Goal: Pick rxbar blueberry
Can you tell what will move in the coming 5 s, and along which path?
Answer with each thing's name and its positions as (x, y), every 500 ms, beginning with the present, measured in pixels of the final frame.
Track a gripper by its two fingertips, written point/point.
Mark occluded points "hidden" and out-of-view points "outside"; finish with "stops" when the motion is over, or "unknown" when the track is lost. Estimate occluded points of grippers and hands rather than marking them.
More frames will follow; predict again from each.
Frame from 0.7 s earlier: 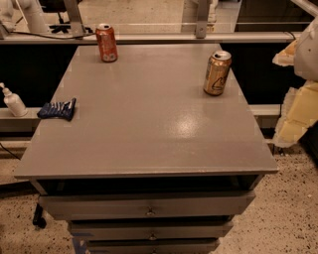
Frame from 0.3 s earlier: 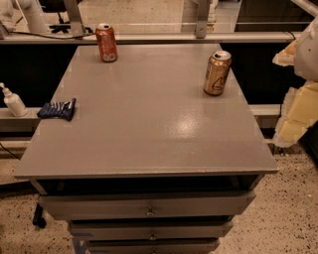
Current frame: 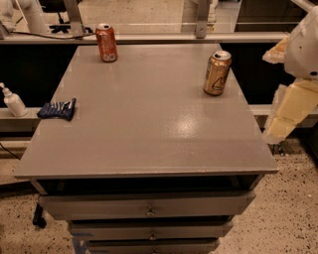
robot gripper: (269, 140)/(264, 58) (219, 135)/(219, 57) (164, 132)/(174, 56) (161, 130)/(173, 55) (139, 126)/(154, 56) (106, 116)/(126, 54) (77, 117)/(99, 59) (54, 122)/(78, 68) (37, 127)/(63, 75) (37, 131)/(61, 85) (38, 132)/(61, 92)

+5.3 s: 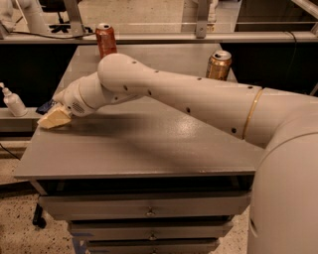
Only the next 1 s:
robot gripper: (40, 124)/(53, 99) (42, 120)/(51, 102) (46, 113)/(52, 101)

